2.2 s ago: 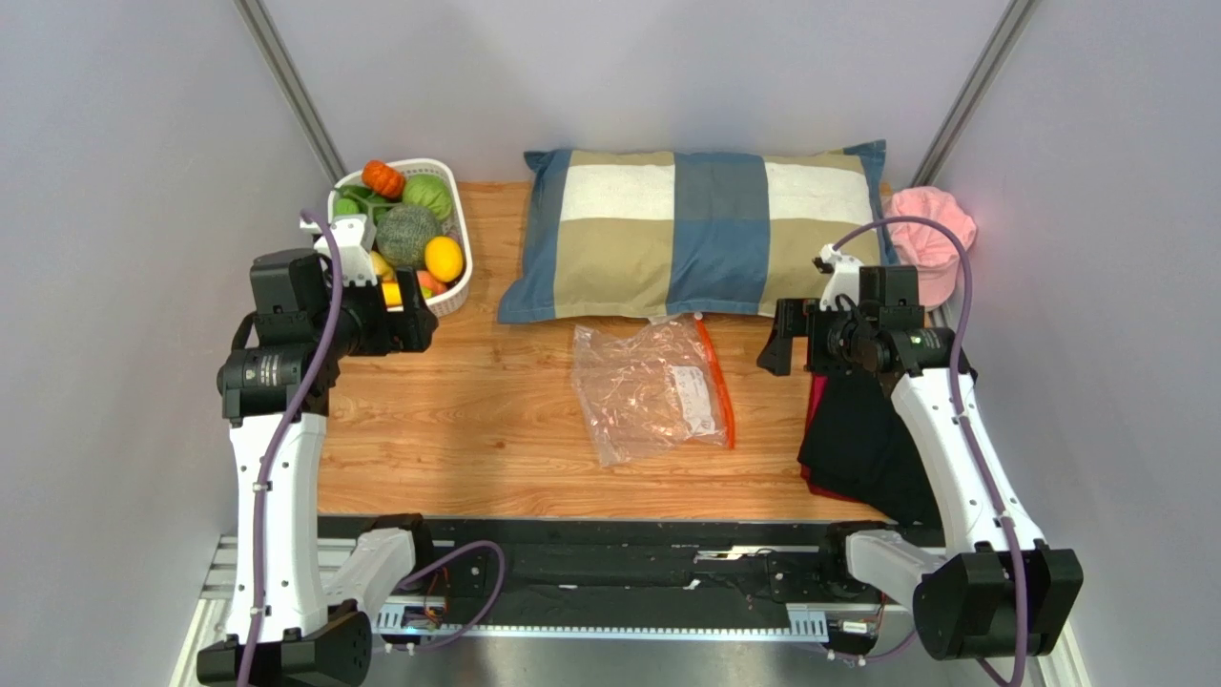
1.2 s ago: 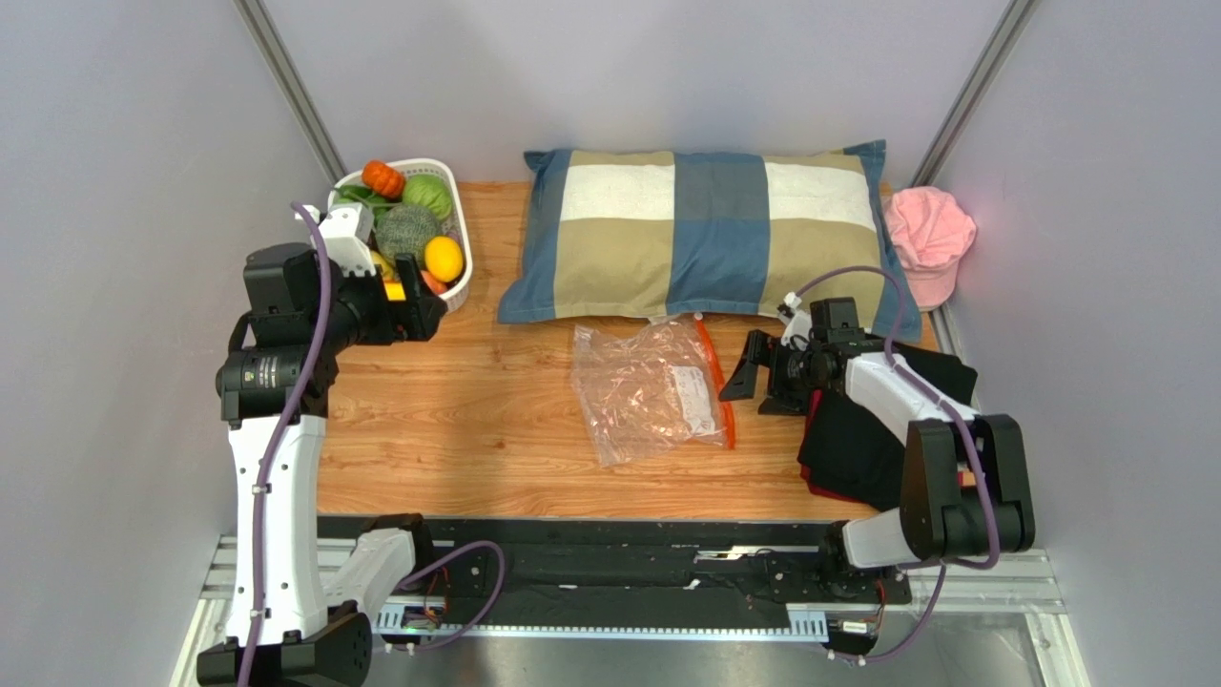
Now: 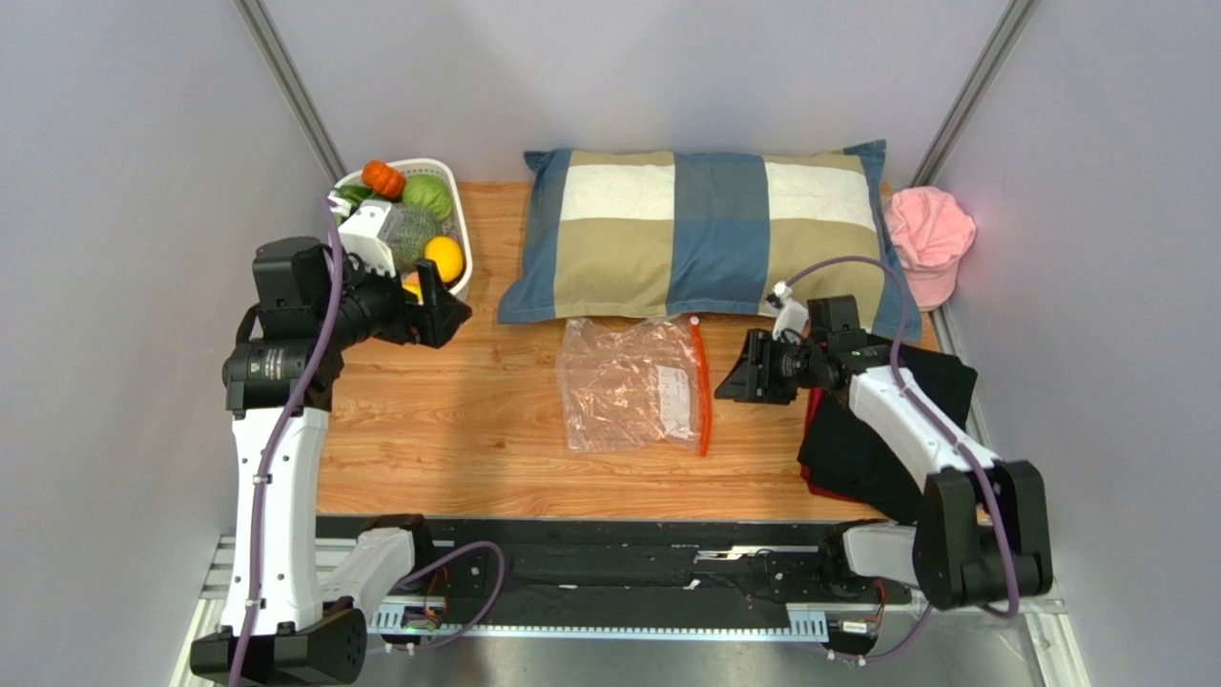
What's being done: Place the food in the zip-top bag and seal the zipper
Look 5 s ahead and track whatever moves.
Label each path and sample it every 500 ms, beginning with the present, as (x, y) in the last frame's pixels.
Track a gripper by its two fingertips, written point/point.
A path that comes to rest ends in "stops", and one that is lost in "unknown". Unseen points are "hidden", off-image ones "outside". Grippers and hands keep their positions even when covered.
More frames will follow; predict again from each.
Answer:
clear zip-top bag with orange zipper: (633, 385) (633, 385) (638, 384) (644, 379) (681, 340) (695, 331) (685, 405) (673, 429) (661, 435) (656, 411) (655, 377)
robot's left gripper: (419, 298)/(469, 309) (512, 373)/(538, 383) (567, 412)/(580, 416) (573, 405)/(585, 409) (525, 295)/(560, 333) (504, 274)/(543, 317) (557, 294)/(582, 336) (629, 366)/(653, 409) (645, 385)/(666, 416) (650, 399)/(650, 399) (642, 349)/(642, 349)
robot's right gripper: (716, 392)/(733, 395) (704, 407)/(731, 419) (695, 405)/(719, 419) (697, 413)/(697, 413) (735, 346)/(735, 346) (772, 368)/(772, 368) (741, 364)/(741, 364) (705, 369)/(705, 369) (698, 372)/(698, 372) (693, 367)/(689, 357) (716, 381)/(748, 311)

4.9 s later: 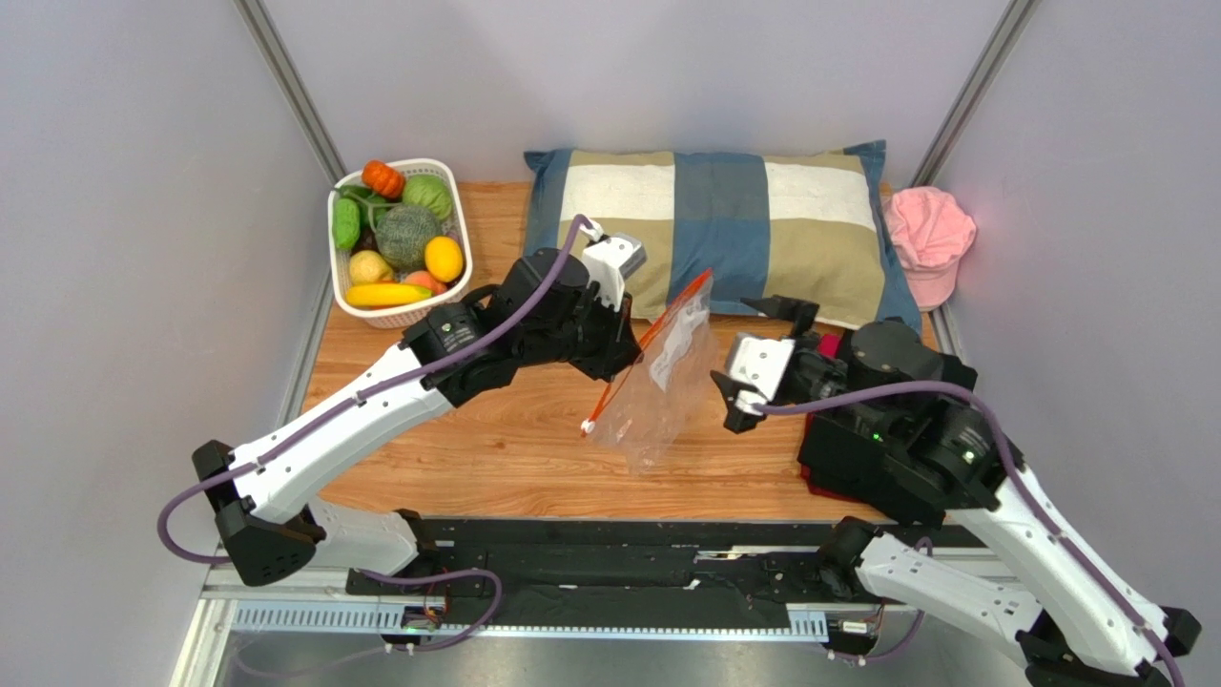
clear zip-top bag with orange zipper: (654, 380) (662, 360) (678, 369) (674, 384) (685, 390) (696, 395) (698, 402) (703, 405) (704, 405) (706, 405) (716, 408)
robot's left gripper: (643, 355)/(643, 355) (670, 345)/(670, 345) (678, 341)/(678, 341) (680, 354)/(680, 354) (627, 342)/(627, 342) (633, 362)/(633, 362) (612, 359)/(640, 370) (629, 349)/(659, 363) (539, 297)/(573, 311) (358, 234)/(398, 232) (339, 205)/(366, 187)
robot's right gripper: (713, 371)/(739, 301) (692, 355)/(740, 340) (688, 321)/(714, 340) (687, 342)/(689, 344) (728, 369)/(728, 369) (756, 372)/(756, 372) (732, 373)/(732, 373) (720, 372)/(720, 372) stops

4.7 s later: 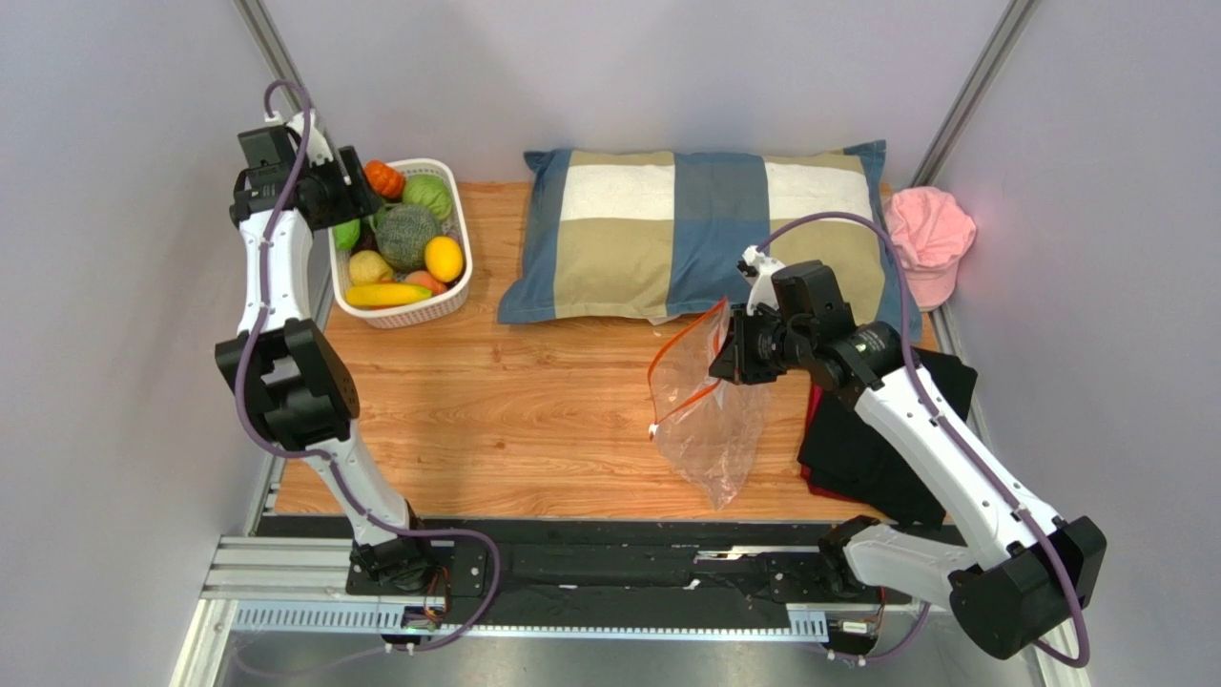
clear zip-top bag with orange zipper: (708, 405) (723, 410) (731, 410) (733, 410) (733, 410) (705, 393) (680, 385) (675, 391) (688, 394) (666, 396) (663, 396)
yellow lemon: (443, 258) (443, 258) (443, 258) (443, 258) (440, 259) (440, 213) (556, 283) (637, 354) (625, 374) (647, 420) (671, 437)
robot's left gripper: (346, 213)/(381, 203) (347, 217)/(371, 198) (377, 236)/(407, 216) (411, 232)/(451, 219) (420, 265)/(457, 256) (413, 230)/(450, 221) (551, 251)/(581, 265) (639, 359)/(660, 375) (608, 375)/(640, 381) (597, 362)/(640, 373) (579, 316)/(619, 337)
robot's right gripper: (713, 370)/(713, 370) (710, 371)/(710, 371) (709, 371)/(709, 371) (708, 371)/(708, 371) (708, 371)/(708, 371) (692, 365)/(692, 365) (667, 348)/(667, 348) (661, 353)/(661, 353) (662, 363)/(662, 363) (652, 359)/(652, 359) (651, 360)/(651, 360)

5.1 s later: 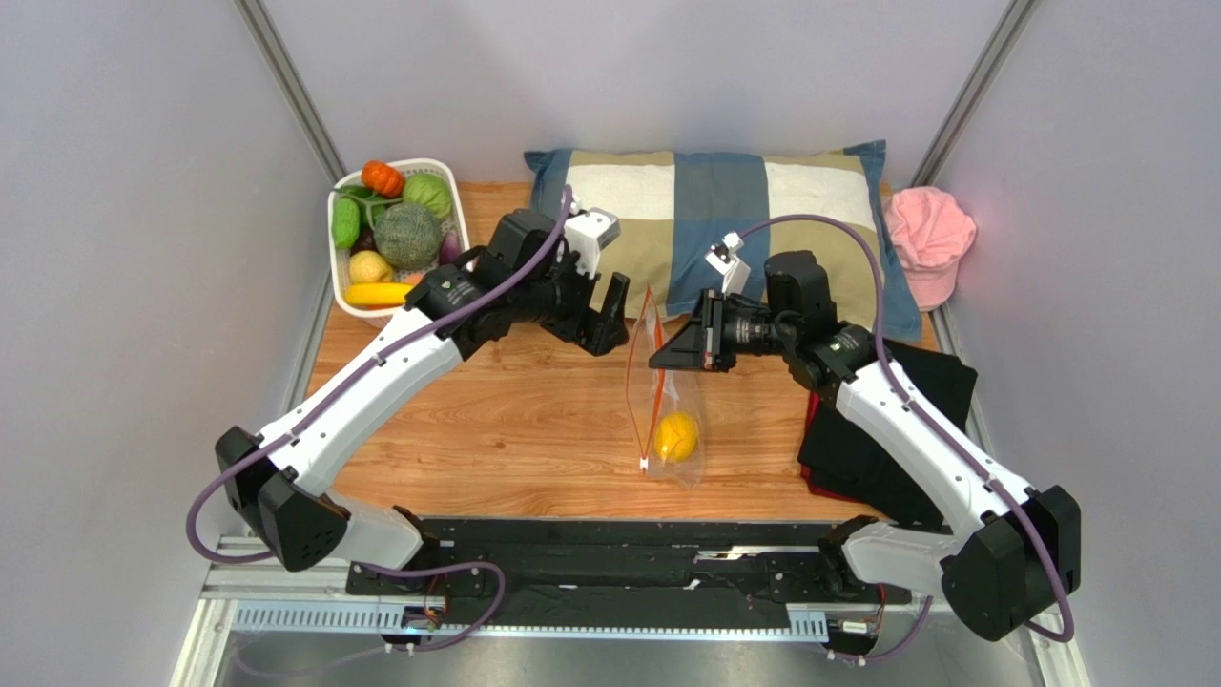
clear zip-top bag with orange zipper: (666, 395) (666, 395) (647, 388) (656, 404) (656, 399) (652, 405) (646, 407) (637, 404) (627, 403) (626, 417) (630, 428)
yellow lemon: (675, 437) (675, 437) (664, 433) (677, 450) (674, 451) (673, 456) (663, 455) (649, 446) (639, 444) (642, 457) (651, 463)
robot's left gripper: (587, 314)/(628, 338) (612, 340)/(647, 359) (591, 339)/(591, 339) (581, 353)/(581, 353) (574, 340)/(607, 348) (572, 328)/(608, 337) (581, 362)/(581, 362) (577, 336)/(577, 336) (576, 329)/(576, 329) (574, 336)/(577, 340) (488, 240)/(533, 250)
robot's right gripper: (651, 360)/(651, 360) (650, 361)/(650, 361) (671, 361)/(671, 361) (700, 356)/(700, 356) (686, 361)/(686, 361) (669, 363)/(669, 363) (670, 371)/(670, 371) (677, 382)/(677, 382) (664, 396)/(664, 396) (657, 412)/(657, 412) (656, 401)/(656, 401)

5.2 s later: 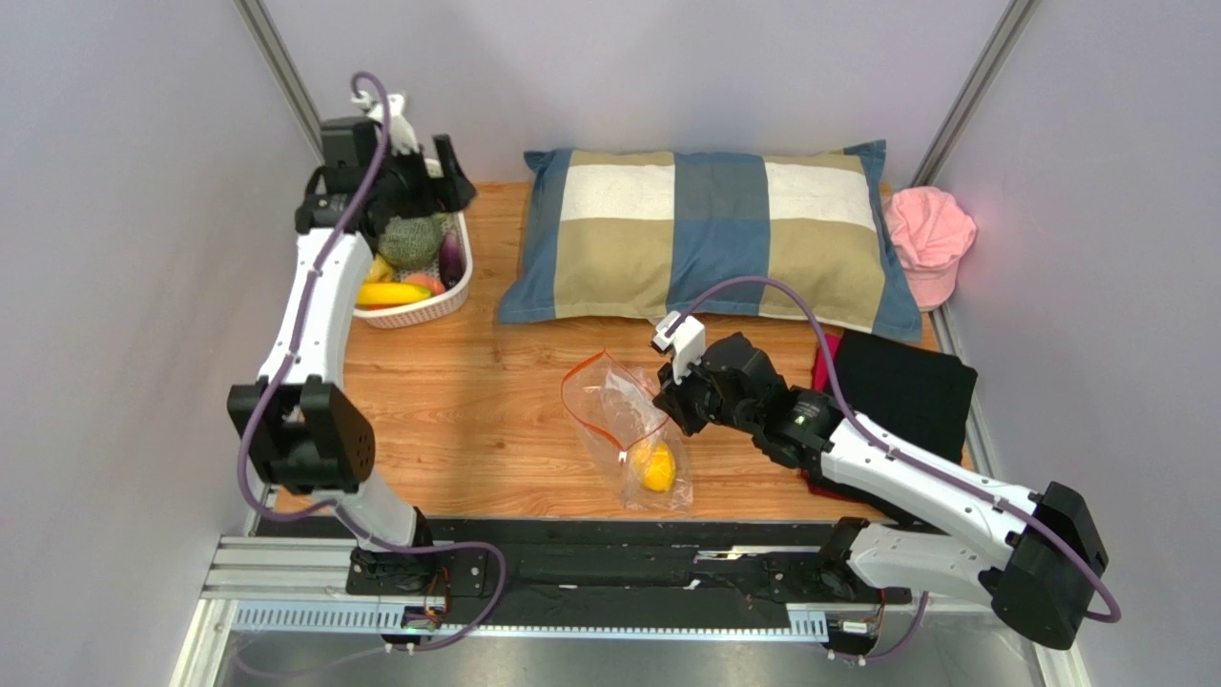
clear zip-top bag with orange zipper: (632, 431) (633, 427) (633, 424) (634, 424) (636, 423) (638, 420) (642, 417) (646, 415) (649, 412) stops
yellow lemon: (654, 466) (654, 466) (654, 464) (654, 464) (654, 464) (655, 463) (659, 462) (663, 461) (670, 456) (687, 444) (686, 448)
green bumpy cucumber: hidden (345, 223) (345, 223) (345, 223) (345, 223) (344, 217) (382, 196) (489, 277) (580, 392) (590, 387) (635, 405)
robot's left gripper: (427, 198)/(473, 192) (356, 216)/(389, 194) (353, 211)/(378, 190) (334, 219)/(363, 200) (322, 224)/(353, 210) (330, 230)/(351, 222) (321, 188)/(345, 180) (534, 329)/(549, 336) (569, 399)/(585, 391) (572, 369)/(594, 359) (527, 318)/(569, 309)
robot's right gripper: (655, 401)/(655, 401) (654, 392)/(654, 392) (651, 385)/(651, 385) (651, 386)/(651, 386) (651, 384)/(651, 384) (652, 383)/(652, 383) (652, 377)/(652, 377) (655, 377)/(655, 377) (657, 369)/(657, 369) (644, 369)/(644, 369) (652, 355)/(652, 355)

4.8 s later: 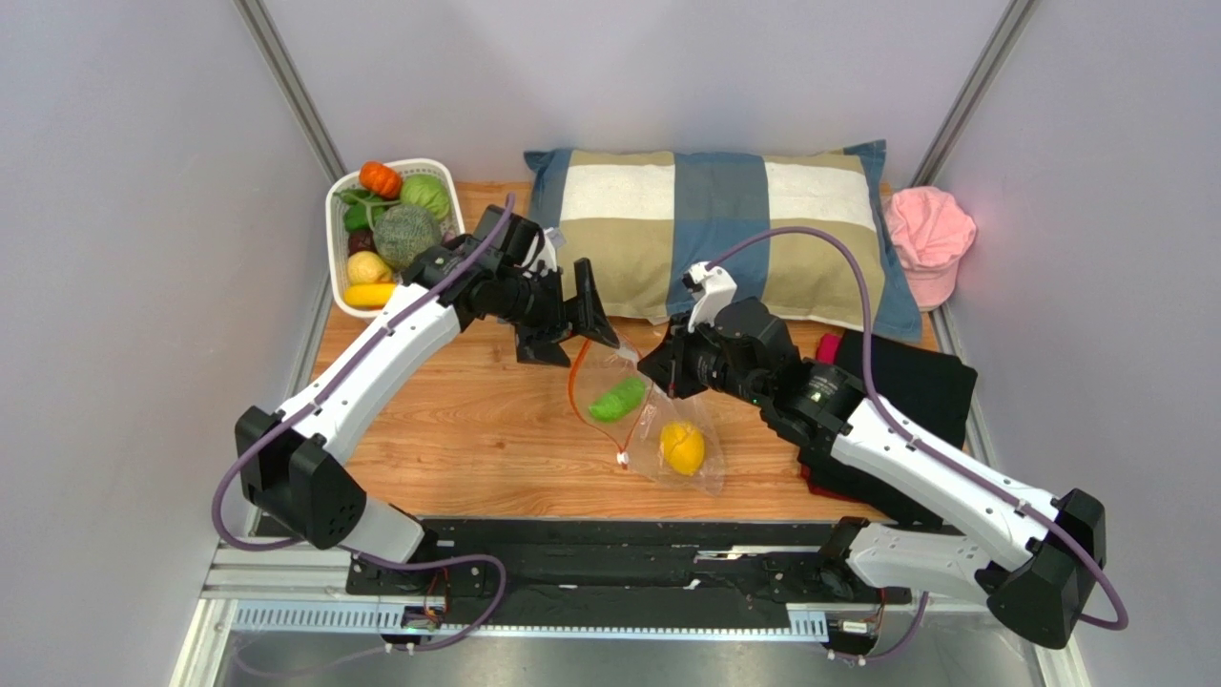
clear zip-top bag with orange zipper: (649, 408) (662, 403) (660, 403) (660, 405) (660, 405) (661, 405) (663, 403) (660, 395) (661, 385) stops
yellow lemon: (683, 447) (691, 450) (689, 450) (689, 450) (689, 450) (691, 450) (694, 448) (693, 441) (698, 433) stops
green bumpy cucumber: (616, 401) (665, 412) (666, 412) (664, 414) (664, 414) (666, 412) (667, 409) (667, 398) (673, 386) stops
yellow banana: (387, 294) (387, 294) (387, 294) (387, 291) (407, 284) (531, 289) (624, 339) (624, 369) (631, 384) (640, 392) (641, 393)
robot's left gripper: (571, 361)/(616, 342) (407, 247)/(451, 264) (376, 267)/(398, 295) (381, 281)/(389, 303) (383, 268)/(388, 285) (535, 297)/(542, 319) (618, 329)/(633, 333) (619, 366)/(635, 364) (550, 315)/(593, 312) (380, 268)/(429, 259) (391, 265)/(433, 261)
robot's right gripper: (641, 364)/(641, 364) (658, 354)/(658, 354) (655, 357)/(655, 357) (654, 360)/(654, 360) (656, 357)/(656, 357) (652, 358)/(652, 358) (655, 355)/(655, 355) (662, 340)/(662, 340) stops

